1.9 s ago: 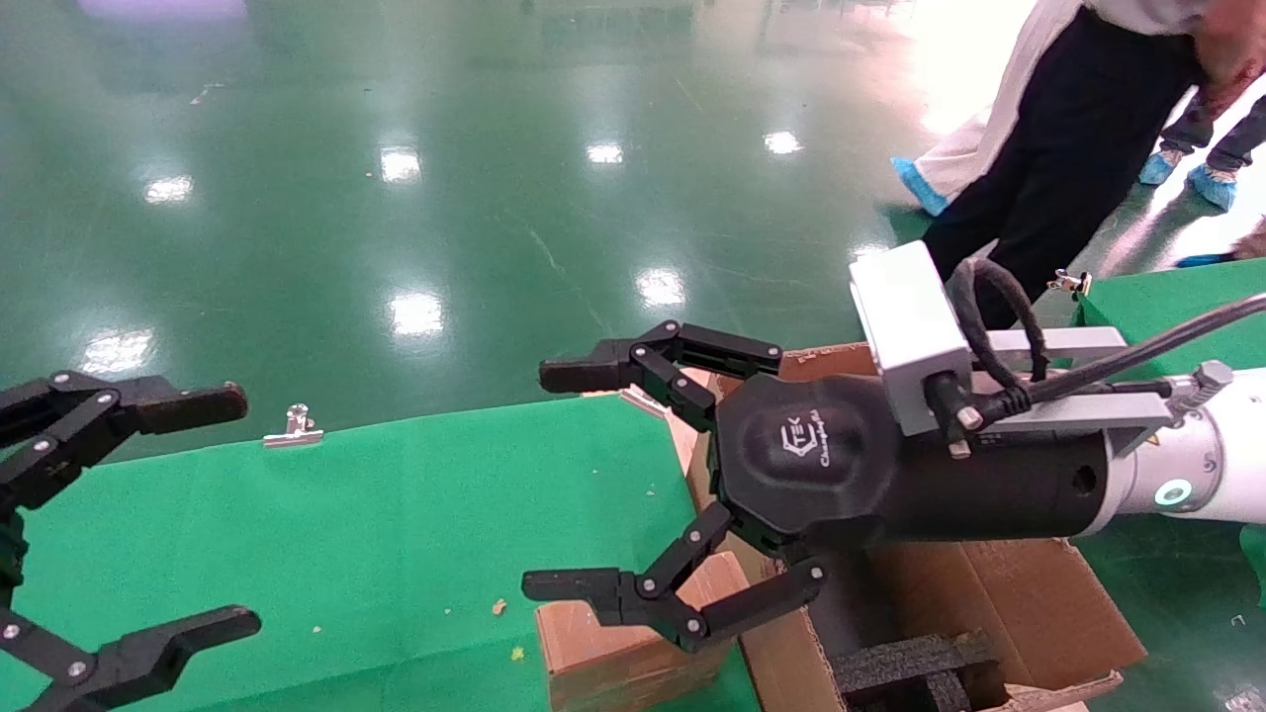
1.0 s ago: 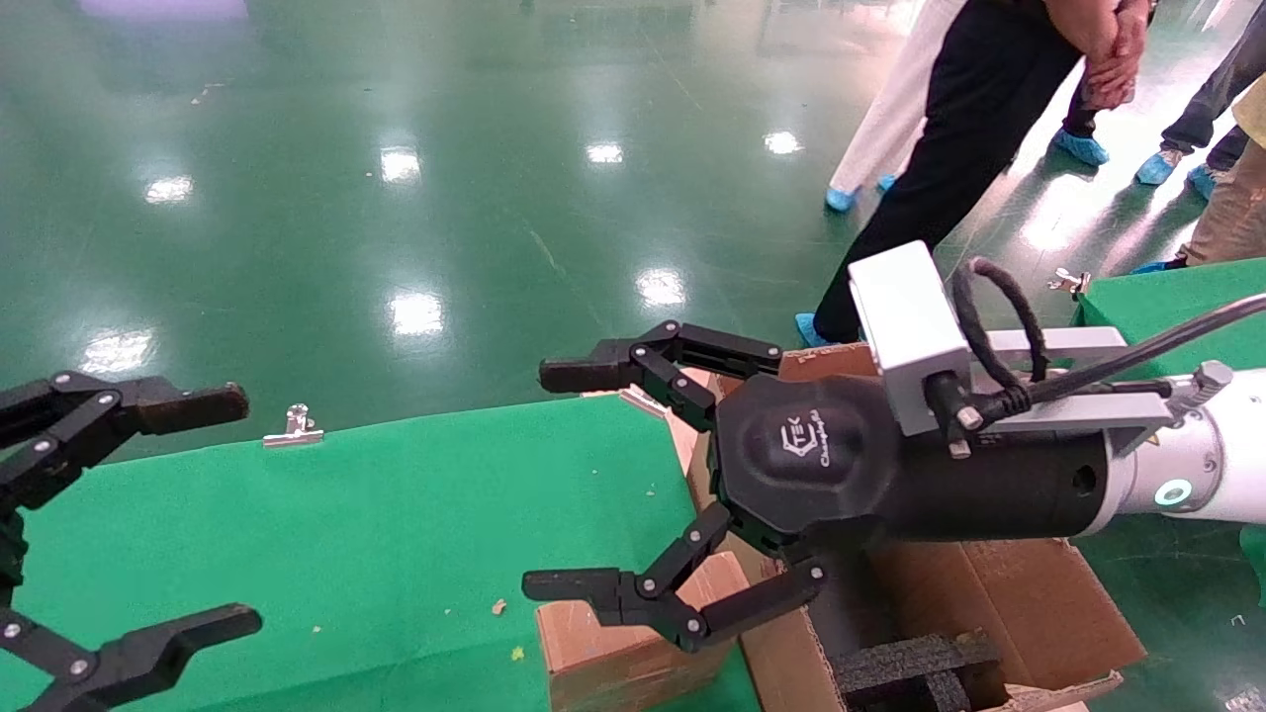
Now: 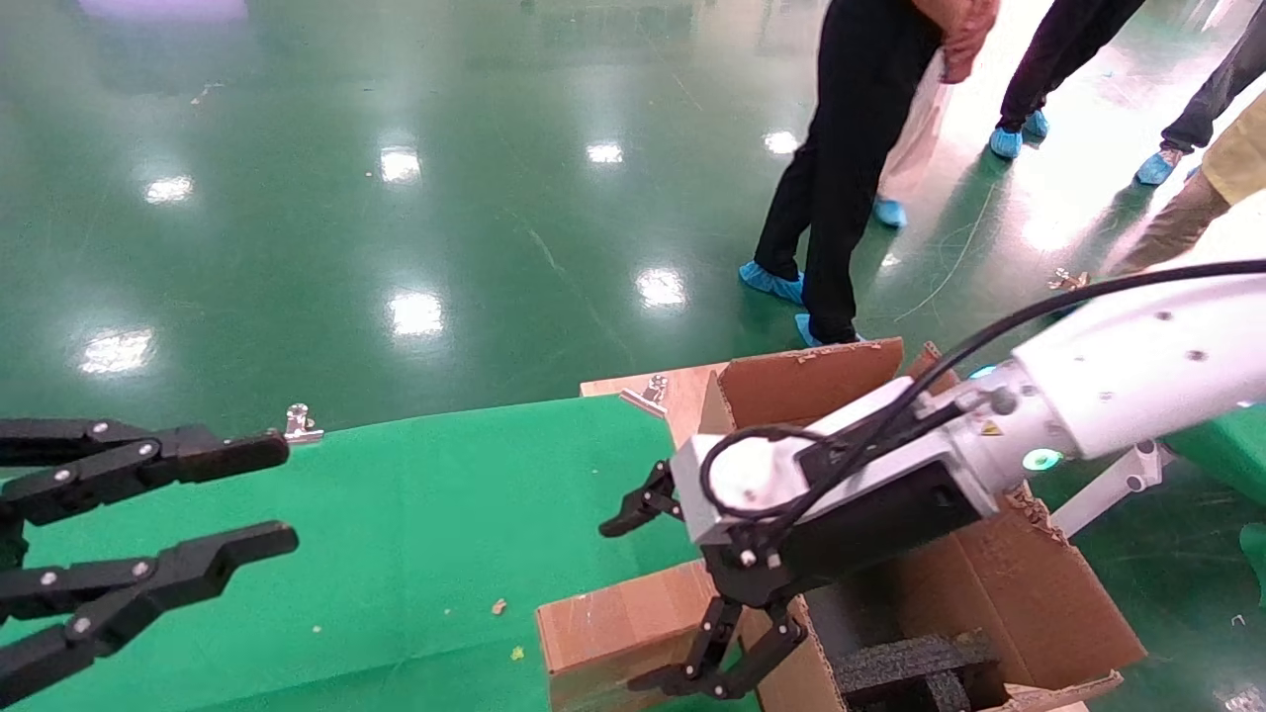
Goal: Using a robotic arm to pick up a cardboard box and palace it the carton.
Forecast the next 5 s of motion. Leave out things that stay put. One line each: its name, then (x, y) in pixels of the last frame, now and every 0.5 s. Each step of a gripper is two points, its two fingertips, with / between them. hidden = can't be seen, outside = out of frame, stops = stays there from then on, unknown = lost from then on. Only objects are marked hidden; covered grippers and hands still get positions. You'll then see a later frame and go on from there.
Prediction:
small brown cardboard box: (643, 641) (643, 641) (643, 641) (643, 641) (643, 641) (638, 620) (632, 593) (626, 567) (611, 377) (737, 324) (880, 382)
robot's left gripper: (127, 586)/(123, 493) (136, 550)/(134, 521) (136, 540)/(136, 530) (136, 540)/(135, 530) (136, 540)/(135, 530) (136, 540)/(135, 530) (136, 543)/(135, 527) (131, 574)/(128, 501) (105, 628)/(101, 466) (80, 660)/(79, 451) (77, 664)/(76, 449)
robot's right gripper: (636, 666)/(612, 547) (656, 656)/(625, 554) (674, 653)/(634, 563) (687, 651)/(641, 567) (686, 650)/(642, 569) (678, 645)/(643, 580) (665, 632)/(648, 599) (649, 566)/(640, 544) (645, 372)/(640, 348) (777, 312)/(775, 290) (936, 374)/(936, 353)

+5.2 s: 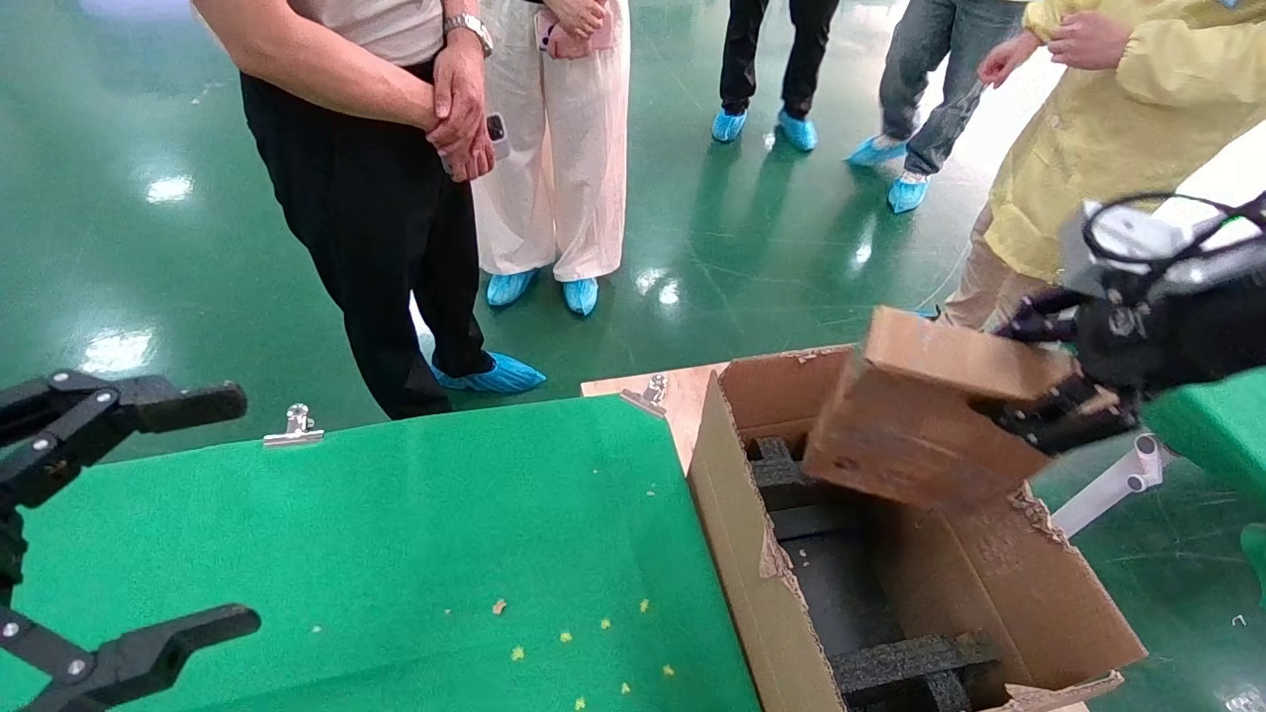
small brown cardboard box: (936, 411) (952, 475) (961, 472) (970, 468) (974, 464) (981, 480) (988, 481) (978, 496) (953, 492) (951, 512) (948, 532)
robot's right gripper: (968, 413)/(968, 393) (984, 457)/(984, 438) (978, 444)/(984, 430) (997, 436)/(1008, 428) (993, 432)/(1004, 427) (991, 445)/(1004, 442) (991, 451)/(1004, 448) (980, 462)/(993, 459) (956, 462)/(968, 460) (951, 496)/(963, 494) (948, 518)/(959, 515)

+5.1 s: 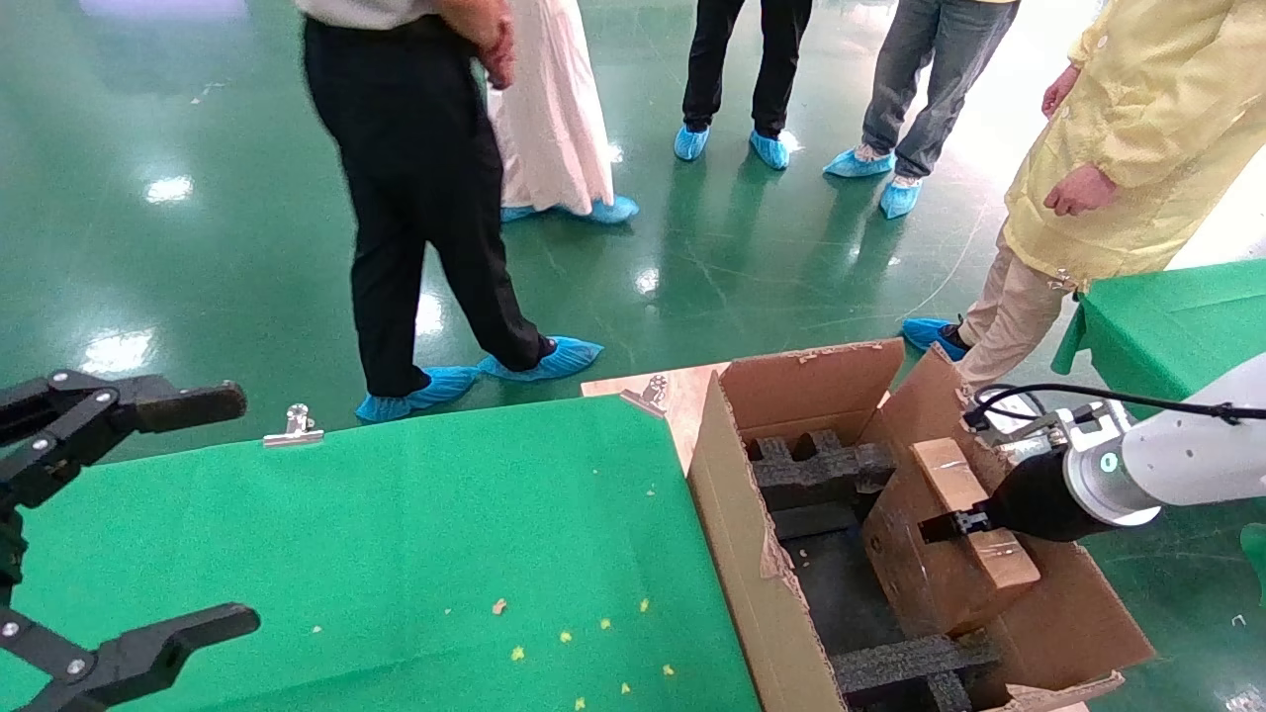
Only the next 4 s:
small brown cardboard box: (947, 536) (943, 551) (940, 558) (932, 554) (911, 545) (902, 574) stops
robot's right gripper: (947, 523)/(958, 520) (944, 547)/(955, 544) (939, 560)/(949, 557) (935, 559)/(951, 555) (926, 540)/(962, 531) (893, 433)/(950, 420) (822, 325)/(883, 312) (785, 303)/(845, 291) (685, 356)/(738, 326)

